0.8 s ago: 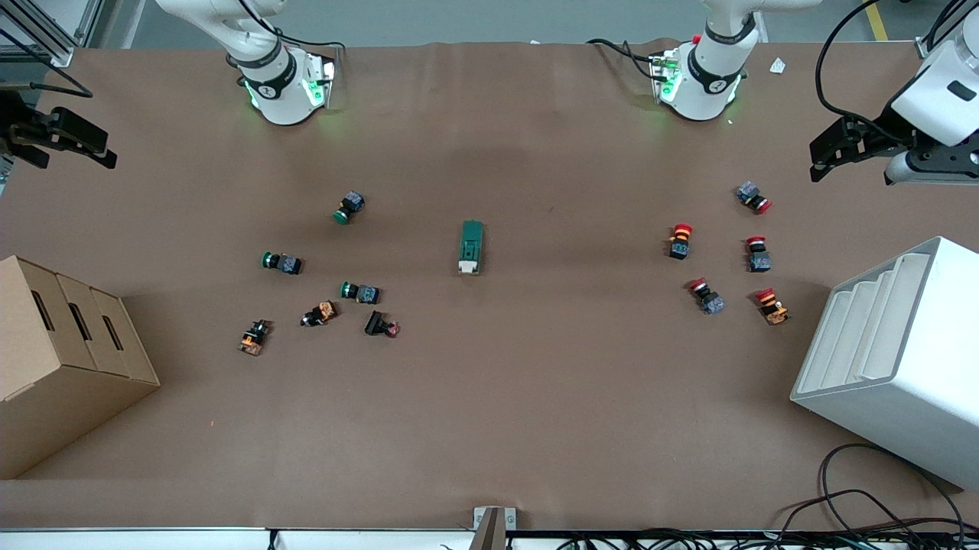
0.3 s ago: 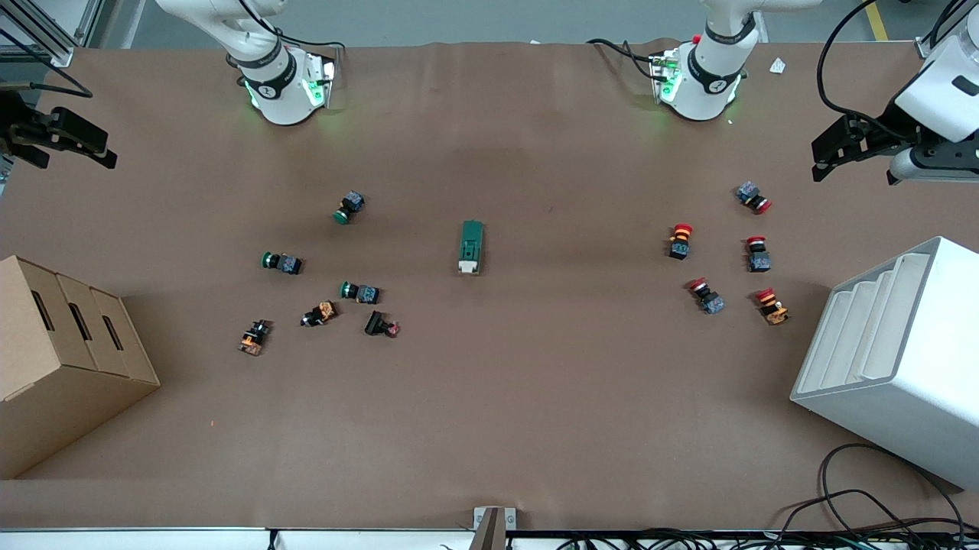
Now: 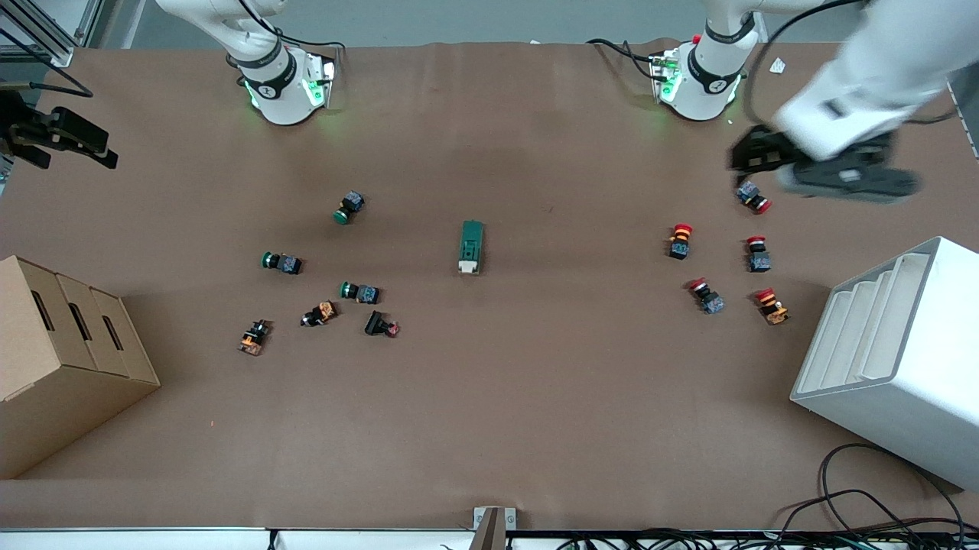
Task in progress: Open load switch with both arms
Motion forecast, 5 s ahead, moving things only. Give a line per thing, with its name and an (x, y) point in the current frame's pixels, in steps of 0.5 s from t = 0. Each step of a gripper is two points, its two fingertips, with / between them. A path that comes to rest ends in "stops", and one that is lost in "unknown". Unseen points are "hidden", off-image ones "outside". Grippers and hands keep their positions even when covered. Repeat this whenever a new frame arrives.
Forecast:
robot's left gripper: (740, 183)/(806, 191) (553, 194)/(608, 193) (463, 195)/(507, 188) (455, 206)/(493, 202) (453, 226)/(489, 226) stops
robot's right gripper: (51, 163)/(113, 162) (49, 163)/(112, 162) (66, 184)/(125, 184) (102, 214)/(156, 221) (236, 234)/(275, 264) (351, 245)/(374, 284) (422, 251)/(435, 290) (448, 249)/(458, 287) (450, 230)/(462, 268) (450, 203)/(464, 241) (450, 193)/(464, 230)

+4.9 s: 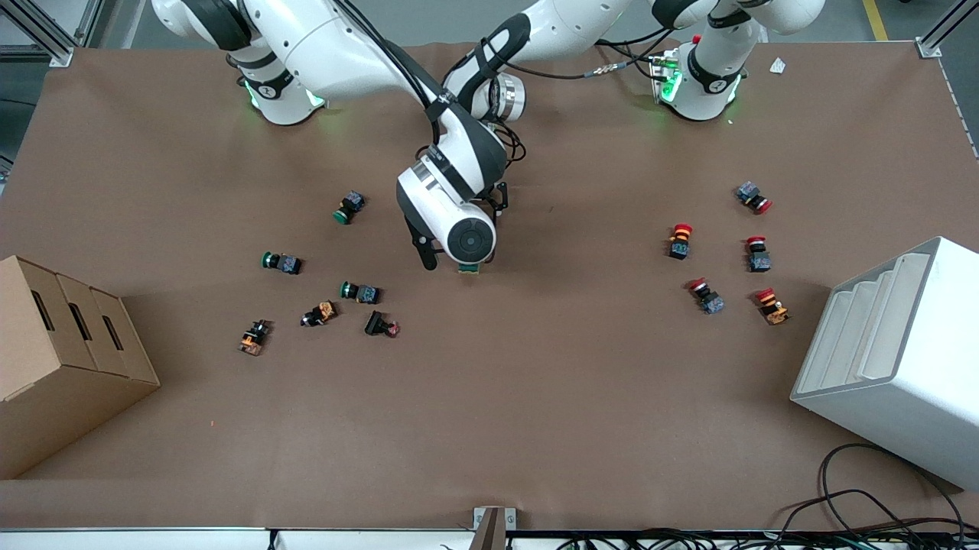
robot's left gripper: (457, 226)/(493, 227) (457, 226)/(493, 227) (457, 226)/(493, 227) (457, 226)/(493, 227) (457, 228)/(493, 227) (448, 220)/(489, 214) (478, 242)/(525, 232) (559, 275)/(617, 269) (712, 264)/(781, 268) (784, 196)/(854, 203) (808, 158)/(878, 162)
robot's right gripper: (450, 194)/(464, 232) (452, 194)/(466, 230) (453, 197)/(467, 233) (398, 215)/(424, 249) (254, 266)/(300, 285) (143, 289)/(197, 292) (79, 279)/(138, 280) (67, 258)/(128, 259) (50, 255)/(113, 257) (66, 237)/(128, 237) (64, 225)/(126, 225)

